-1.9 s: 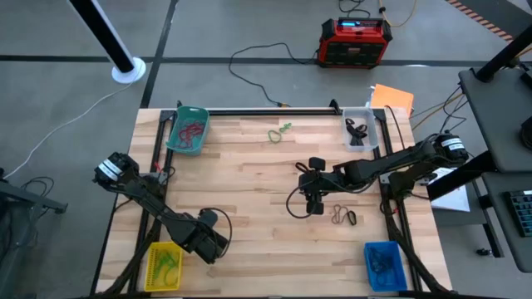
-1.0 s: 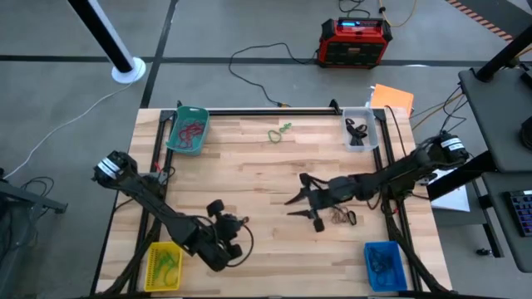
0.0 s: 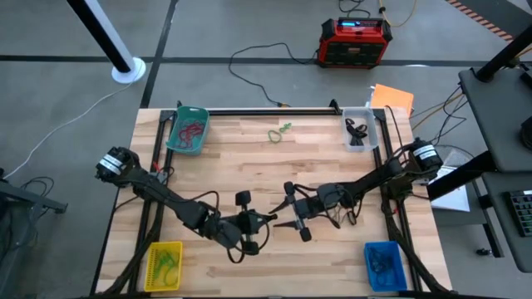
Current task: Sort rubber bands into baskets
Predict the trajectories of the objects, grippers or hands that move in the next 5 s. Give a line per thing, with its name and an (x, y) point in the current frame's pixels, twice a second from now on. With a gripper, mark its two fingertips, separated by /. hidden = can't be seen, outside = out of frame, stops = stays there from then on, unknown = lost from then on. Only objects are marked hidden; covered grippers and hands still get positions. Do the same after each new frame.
black rubber band: (274, 217) (278, 198) (282, 180) hidden hidden hidden hidden hidden (352, 124) stops
robot's left gripper: (272, 217)/(272, 217) (272, 215)/(272, 215) (262, 203)/(265, 213) (251, 195)/(255, 205) (252, 194)/(256, 204) (252, 194)/(257, 204) (252, 194)/(257, 204) (253, 196)/(257, 206) (254, 209)/(256, 220) stops
robot's right gripper: (272, 225)/(269, 214) (270, 215)/(269, 214) (273, 194)/(273, 194) (344, 113)/(344, 113) (354, 116)/(356, 115) (353, 117)/(359, 115) (351, 119)/(360, 116) (343, 125)/(352, 121) (325, 195)/(328, 189) (342, 213)/(342, 211) (335, 211)/(335, 211)

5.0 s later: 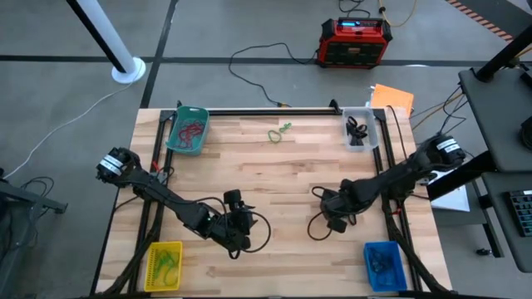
thin gray rubber band: hidden hidden hidden hidden hidden (283, 210) (275, 208) (276, 205) (275, 207) (278, 206) (306, 245)
robot's left gripper: (255, 208)/(257, 219) (256, 208)/(258, 219) (257, 208)/(259, 219) (257, 208)/(259, 220) (258, 204)/(261, 214) (260, 218)/(261, 230) (249, 206)/(251, 218) stops
robot's right gripper: (335, 211)/(335, 211) (316, 209)/(316, 209) (320, 208)/(320, 208) (319, 215)/(320, 209) (314, 209)/(314, 209) (284, 211)/(284, 211) (278, 205)/(278, 205) (276, 202)/(276, 202) (277, 203)/(277, 203) (277, 204)/(277, 204) (303, 244)/(303, 244)

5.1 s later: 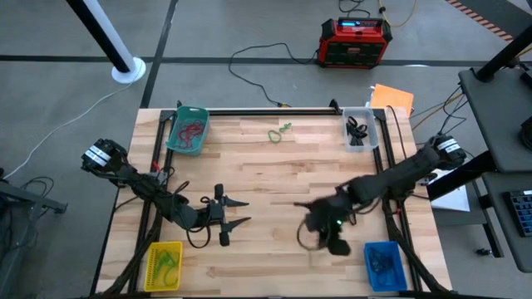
thin gray rubber band: (313, 255) hidden hidden hidden hidden hidden hidden (380, 264) stops
robot's right gripper: (316, 249)/(316, 249) (372, 265)/(372, 265) (404, 255)/(404, 255) (385, 265)/(385, 265) (387, 256)/(387, 256) (386, 259)/(389, 255) (368, 250)/(372, 243) (350, 217)/(356, 210) (347, 223)/(353, 217) (346, 221)/(346, 221) (296, 195)/(296, 195)

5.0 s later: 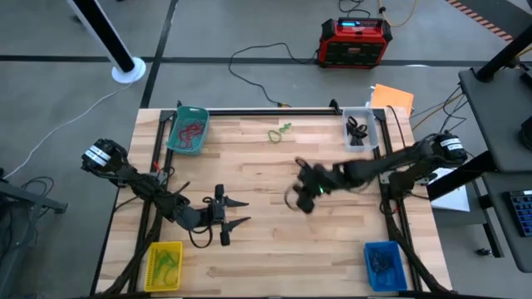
robot's right gripper: (296, 195)/(296, 195) (346, 116)/(346, 116) (356, 125)/(357, 125) (350, 125)/(357, 123) (302, 121)/(309, 118) (278, 130)/(283, 127) (271, 139)/(274, 137) (269, 158)/(269, 157) (268, 175)/(268, 175) stops

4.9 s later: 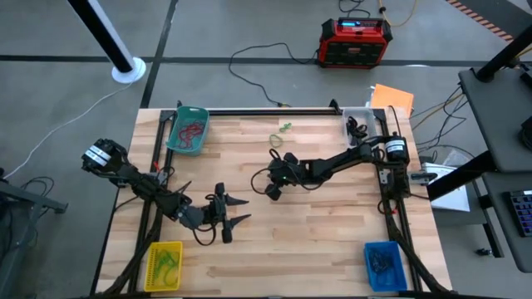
green rubber band: (275, 140) (275, 140) (275, 140) (275, 140) (275, 140) (275, 140) (274, 141) (274, 141) (273, 142) (269, 156) (267, 158)
robot's left gripper: (249, 203)/(251, 214) (249, 203)/(251, 214) (249, 203)/(251, 214) (249, 203)/(251, 214) (249, 203)/(251, 214) (254, 199)/(257, 209) (257, 183)/(260, 193) (259, 181)/(262, 191) (261, 188)/(263, 198) stops
robot's right gripper: (267, 176)/(267, 175) (266, 175)/(266, 175) (266, 175)/(266, 175) (265, 175)/(265, 175) (267, 174)/(267, 174) (269, 173)/(269, 173) (278, 144)/(278, 144) (279, 133)/(279, 132) (273, 144)/(273, 144) (263, 171)/(263, 171) (279, 150)/(279, 150)

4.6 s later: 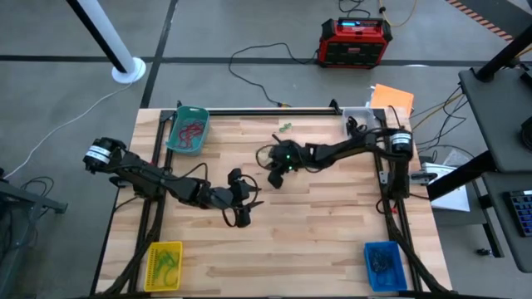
robot's left gripper: (261, 190)/(263, 201) (260, 190)/(263, 200) (260, 169)/(263, 178) (260, 156)/(262, 166) (267, 155)/(269, 164) (265, 154)/(266, 162) (263, 158)/(263, 158) (264, 170)/(264, 170) (246, 222)/(246, 222) (175, 269)/(175, 269) (162, 267)/(162, 267)
robot's right gripper: (264, 169)/(264, 169) (282, 147)/(282, 146) (288, 145)/(288, 145) (301, 144)/(301, 144) (306, 142)/(306, 142) stops

